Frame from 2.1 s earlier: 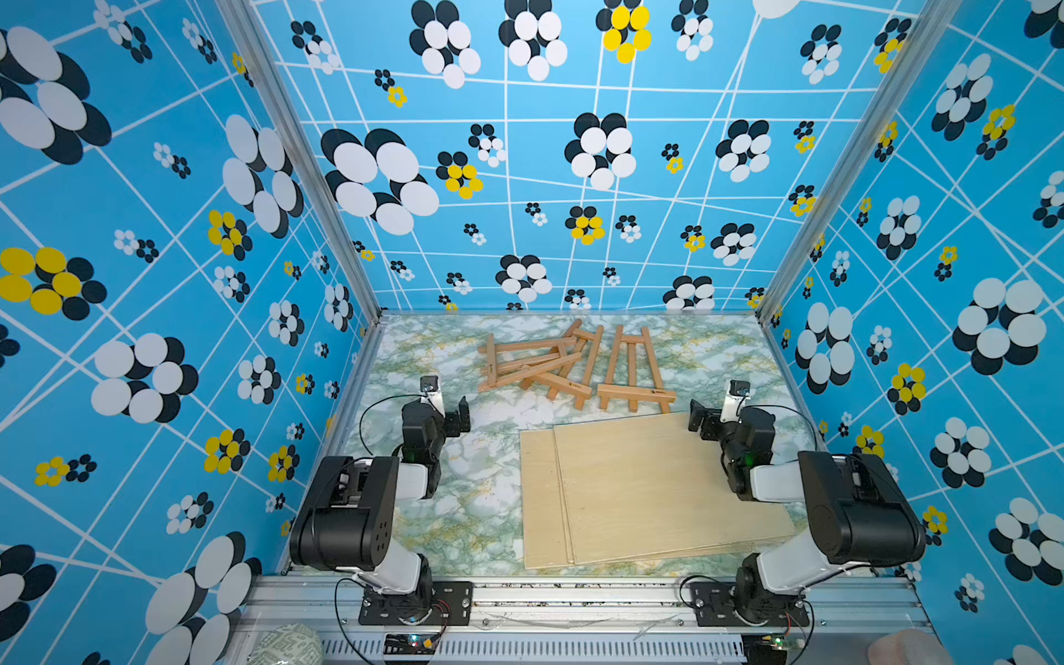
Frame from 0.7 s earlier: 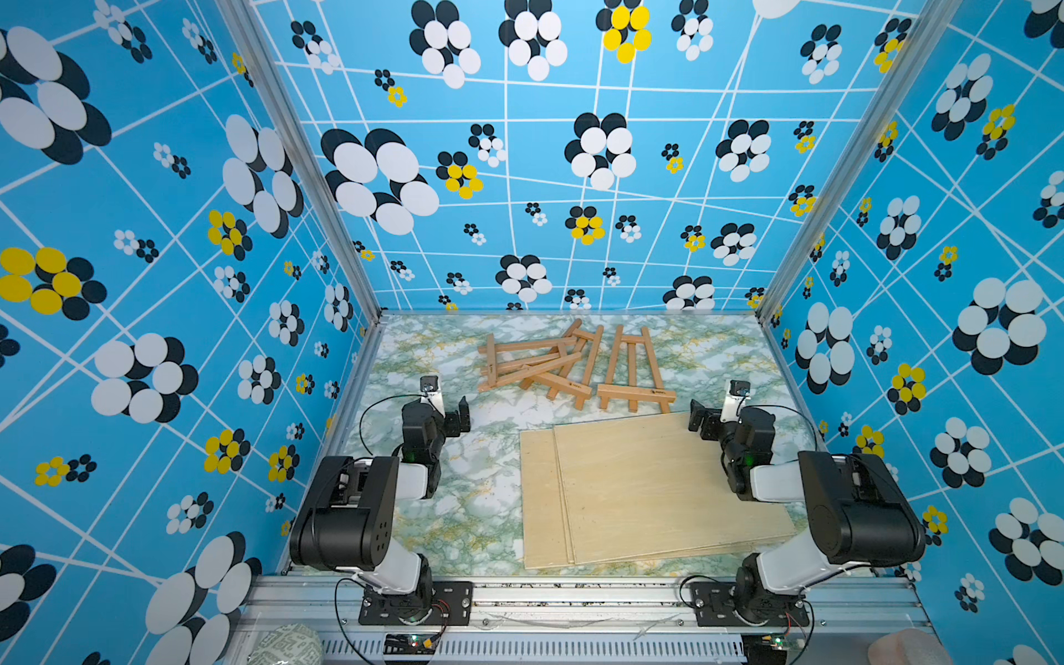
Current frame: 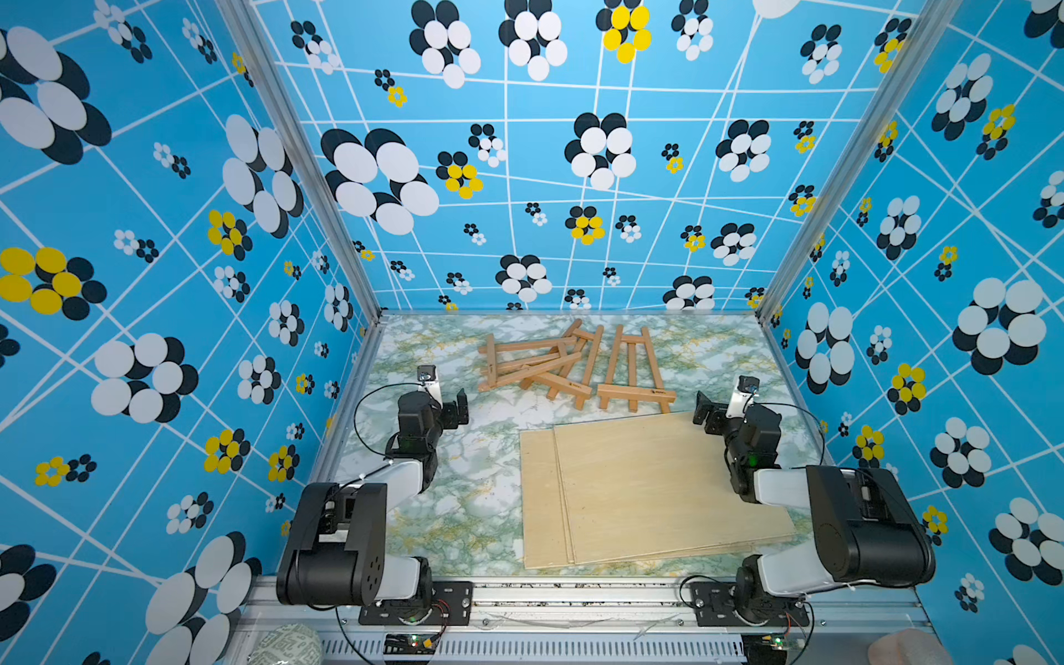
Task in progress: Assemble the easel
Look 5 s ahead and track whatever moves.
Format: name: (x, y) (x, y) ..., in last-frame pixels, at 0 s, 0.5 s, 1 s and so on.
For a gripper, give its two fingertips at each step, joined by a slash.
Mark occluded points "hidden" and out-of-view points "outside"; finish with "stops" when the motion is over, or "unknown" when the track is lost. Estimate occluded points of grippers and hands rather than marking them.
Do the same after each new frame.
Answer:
small wooden easel: (525, 361) (525, 361) (525, 361) (525, 361) (525, 361) (525, 361) (525, 361) (525, 362) (520, 355) (494, 329) (476, 339)
robot's left gripper: (422, 392)/(462, 391) (428, 370)/(469, 367) (453, 358)/(490, 354) (483, 368)/(507, 366) (486, 367)/(504, 366) (488, 373)/(503, 372) (489, 374)/(502, 372) (492, 376)/(500, 375) (488, 370)/(496, 369) (460, 346)/(469, 343) (451, 364)/(458, 359)
robot's right gripper: (700, 393)/(740, 398) (721, 347)/(758, 365) (661, 404)/(690, 423) (662, 403)/(695, 419) (655, 400)/(687, 416) (654, 398)/(686, 414) (654, 400)/(685, 416) (652, 404)/(683, 419) (645, 405)/(676, 419) (591, 384)/(622, 391) (552, 382)/(582, 384)

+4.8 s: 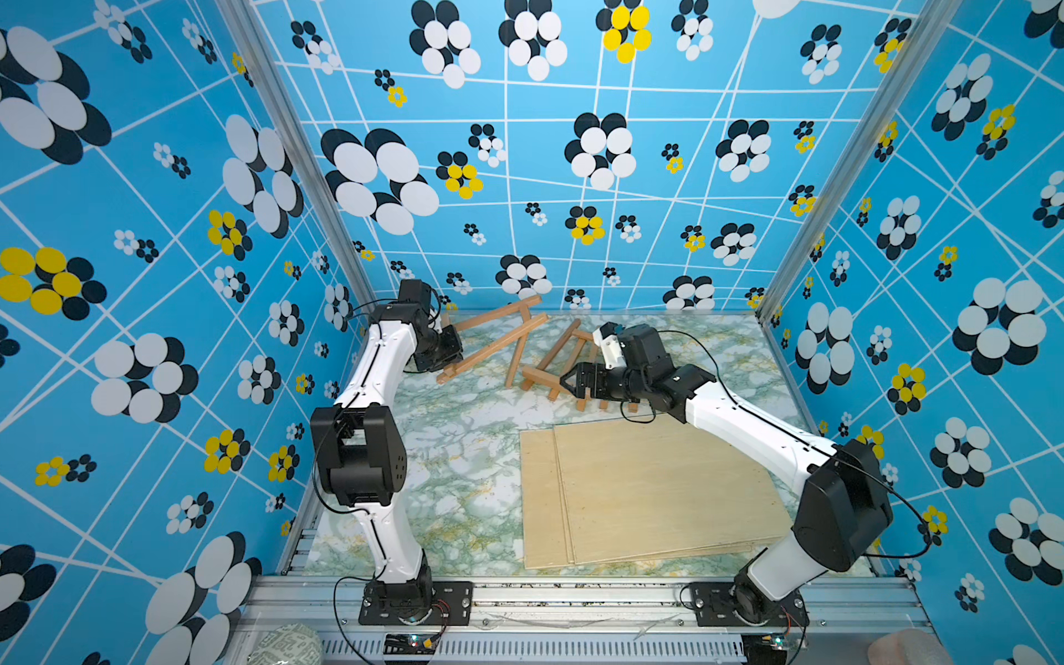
small wooden easel: (485, 337) (462, 342) (447, 363) (437, 373) stops
robot's left gripper: (454, 362)/(462, 358) (442, 377)/(448, 371) (432, 404)/(436, 397) (429, 413)/(434, 403) (424, 425)/(437, 398) (394, 435)/(416, 405) (423, 397)/(457, 389) (441, 391)/(468, 394) (439, 381)/(462, 387) (448, 381)/(459, 384) (451, 377)/(459, 380)
robot's right gripper: (562, 380)/(592, 383) (552, 382)/(582, 384) (552, 383)/(581, 386) (555, 394)/(585, 396) (558, 395)/(589, 394) (564, 397)/(596, 394) (586, 398)/(617, 397) stops

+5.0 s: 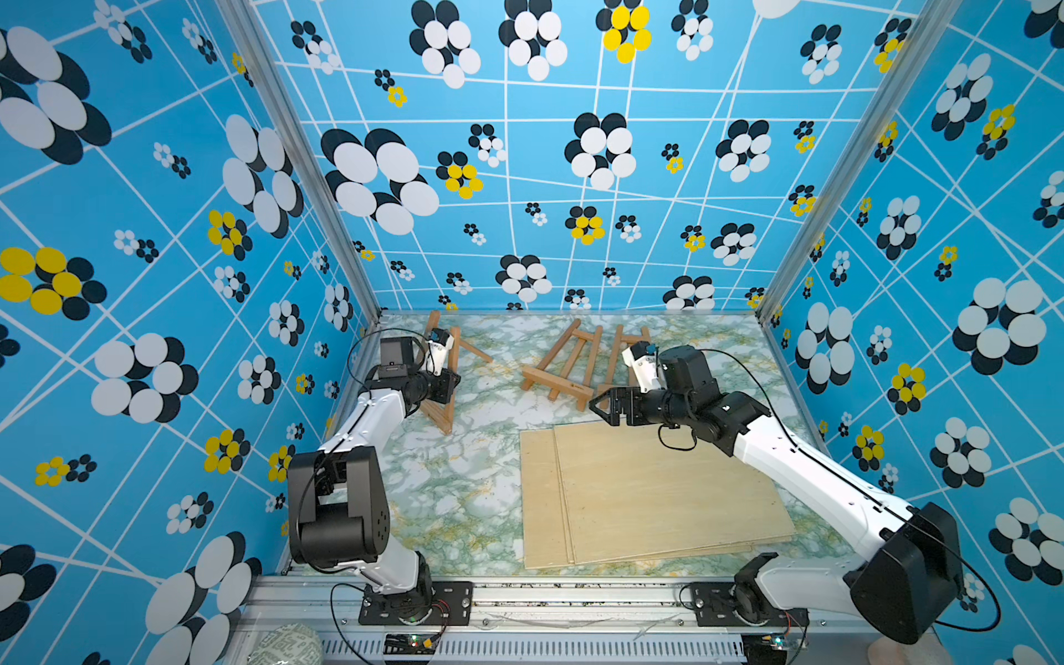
small wooden easel: (437, 372) (433, 365) (430, 357) (429, 354) (430, 349) stops
robot's left gripper: (451, 377)/(459, 380) (441, 370)/(450, 371) (443, 354)/(452, 355) (446, 353)/(454, 353) (447, 347)/(456, 346) (448, 346)/(456, 345) (444, 371)/(460, 371) (438, 370)/(466, 368) (438, 351)/(479, 348) (470, 395)/(506, 388) (509, 446)/(542, 439)
robot's right gripper: (591, 405)/(621, 403) (591, 405)/(622, 403) (588, 409)/(620, 408) (588, 409)/(620, 407) (589, 408)/(620, 407) (589, 408)/(621, 406) (589, 409)/(621, 406) (591, 408)/(623, 405) (636, 400)/(672, 407) (677, 413)/(719, 425) (686, 415)/(728, 430)

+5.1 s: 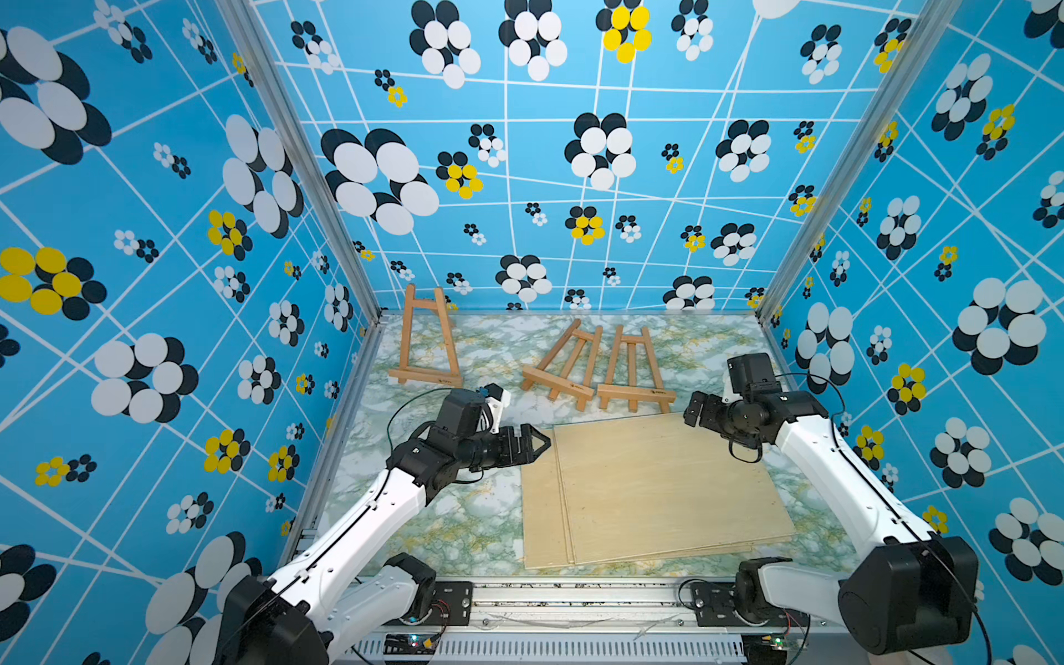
light plywood board: (662, 480) (662, 480) (662, 480) (661, 481) (658, 483) (649, 488) (645, 490) (645, 490) (645, 489) (645, 489) (634, 486)
robot's left gripper: (516, 449)/(549, 442) (547, 472)/(582, 469) (555, 465)/(591, 461) (556, 469)/(592, 465) (556, 469)/(591, 464) (535, 475)/(573, 471) (526, 490)/(565, 486) (537, 489)/(576, 485) (540, 488)/(578, 483) (543, 486)/(581, 481) (534, 479)/(572, 470)
robot's right gripper: (687, 414)/(729, 430) (712, 422)/(751, 446) (733, 430)/(769, 458) (727, 431)/(761, 459) (721, 425)/(754, 453) (699, 427)/(730, 454) (698, 430)/(730, 457) (705, 432)/(741, 457) (706, 430)/(742, 453) (703, 432)/(739, 455) (691, 433)/(728, 453)

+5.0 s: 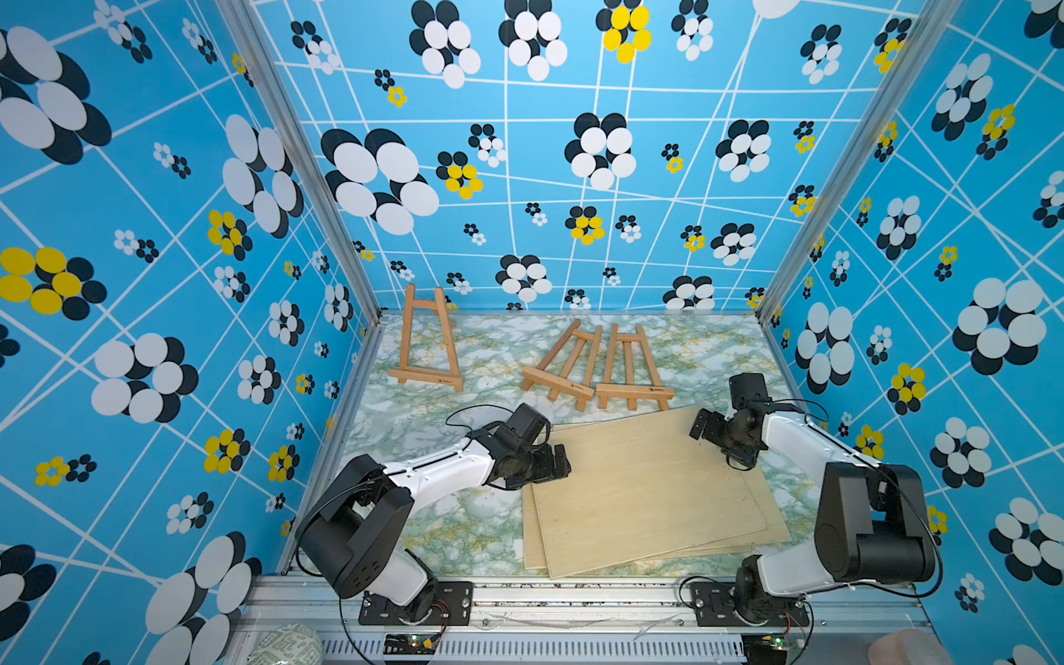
light plywood board: (633, 485) (616, 480) (605, 481) (607, 485) (607, 485) (606, 486) (604, 484) (603, 479) (602, 474) (592, 464) (576, 459)
robot's left gripper: (533, 479)/(570, 470) (514, 462)/(550, 451) (506, 456)/(542, 445) (490, 471)/(525, 458) (495, 495)/(531, 483) (503, 494)/(537, 481) (502, 493)/(532, 476) (503, 480)/(527, 461) (505, 466)/(524, 448) (520, 458)/(533, 443) (509, 454)/(522, 436)
robot's right gripper: (690, 433)/(727, 454) (670, 444)/(709, 461) (665, 463)/(706, 477) (666, 466)/(708, 477) (670, 476)/(713, 486) (665, 474)/(707, 487) (664, 471)/(704, 486) (663, 470)/(703, 485) (662, 468)/(701, 484) (648, 455)/(682, 472) (640, 453)/(672, 469)

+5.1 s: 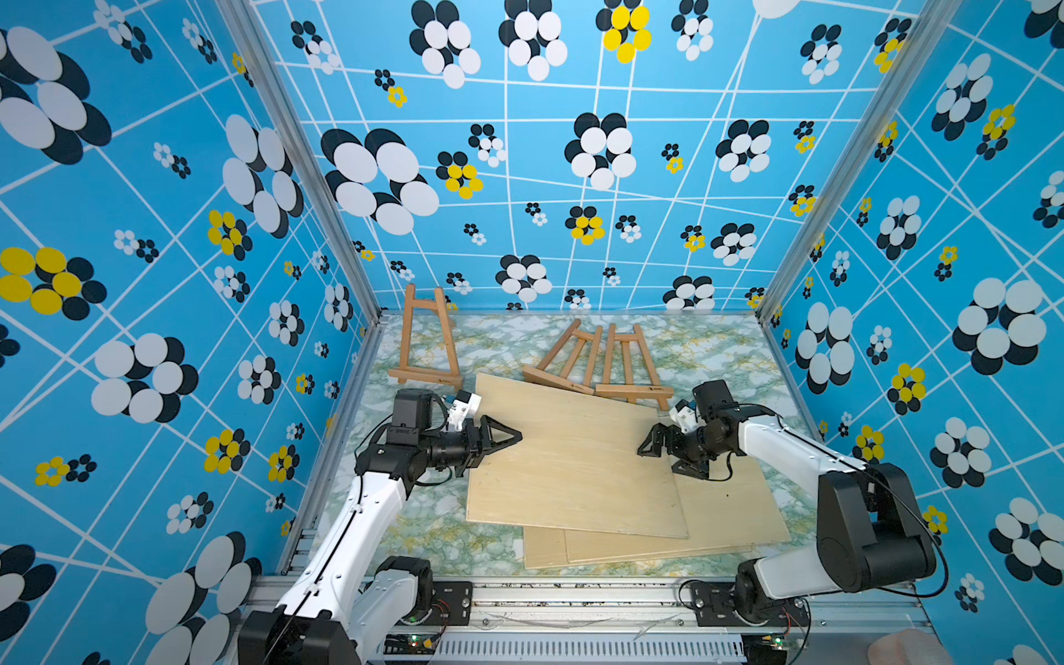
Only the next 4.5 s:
robot's right gripper: (639, 453)/(671, 469) (637, 452)/(669, 469) (637, 452)/(668, 468) (637, 452)/(668, 468) (637, 452)/(668, 468) (638, 452)/(669, 468) (638, 450)/(670, 466) (641, 449)/(673, 464) (651, 420)/(685, 435) (672, 420)/(693, 449)

